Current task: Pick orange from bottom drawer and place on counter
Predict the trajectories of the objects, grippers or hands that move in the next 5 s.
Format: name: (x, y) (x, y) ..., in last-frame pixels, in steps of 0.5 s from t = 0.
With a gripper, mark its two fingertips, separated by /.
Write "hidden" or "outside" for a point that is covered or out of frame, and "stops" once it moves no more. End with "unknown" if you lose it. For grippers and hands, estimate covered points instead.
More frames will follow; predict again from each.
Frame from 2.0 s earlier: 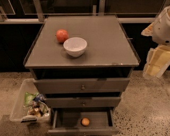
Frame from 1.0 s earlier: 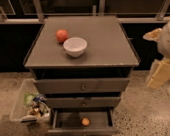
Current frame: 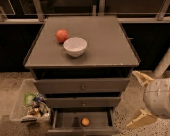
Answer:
robot gripper with tan fingers: (133, 72)/(124, 127) (133, 86)/(124, 130) (134, 99)/(124, 134) (134, 110)/(123, 135) (131, 115)/(120, 135) (133, 120)/(120, 135) (132, 124)/(118, 135) (131, 125)/(117, 135) (130, 124)/(116, 135) (120, 123)/(105, 135) (117, 124)/(101, 135)

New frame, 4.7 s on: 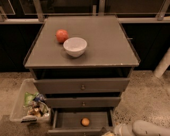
robot gripper with tan fingers: (117, 123)/(101, 135) (117, 125)/(101, 135) (112, 123)/(96, 135) (105, 120)/(90, 135) (101, 117)/(86, 132) (100, 115)/(85, 129) (100, 115)/(85, 129) (95, 114)/(81, 129) (93, 114)/(79, 128) (92, 113)/(78, 126) (91, 112)/(78, 125)

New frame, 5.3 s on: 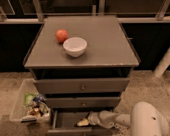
orange: (85, 122) (85, 122) (85, 122) (85, 122) (85, 122) (85, 122) (85, 122) (85, 122) (86, 121) (90, 121) (101, 121)
robot gripper with tan fingers: (91, 112)/(77, 124) (91, 112)/(77, 125) (90, 112)/(76, 125) (90, 113)/(76, 125) (90, 113)/(76, 126) (89, 114)/(77, 126) (88, 115)/(77, 126) (85, 117)/(79, 123) (85, 117)/(80, 122) (89, 117)/(84, 121) (99, 117)/(94, 120)

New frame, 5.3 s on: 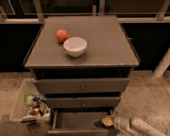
orange: (108, 121) (107, 120) (110, 118) (113, 115) (115, 113) (117, 111) (122, 106) (127, 101) (130, 93) (130, 80) (129, 74)
robot gripper with tan fingers: (106, 116)/(101, 120) (106, 115)/(101, 119) (108, 113)/(103, 117) (111, 110)/(105, 115) (113, 107)/(107, 112) (115, 104)/(109, 110) (120, 97)/(113, 105) (124, 93)/(117, 101) (127, 85)/(120, 93) (127, 71)/(120, 80) (125, 66)/(119, 75)

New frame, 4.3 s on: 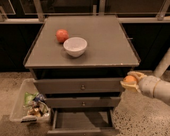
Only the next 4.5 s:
orange: (131, 82) (129, 76) (131, 73) (133, 70) (132, 62) (125, 53) (118, 45) (115, 39) stops
robot gripper with tan fingers: (127, 73)/(120, 82) (126, 68)/(119, 77) (127, 64)/(121, 75) (129, 61)/(122, 71) (128, 54)/(121, 64) (121, 45)/(115, 55) (114, 38)/(110, 48) (110, 33)/(106, 43) (111, 31)/(106, 43) (111, 30)/(105, 42)

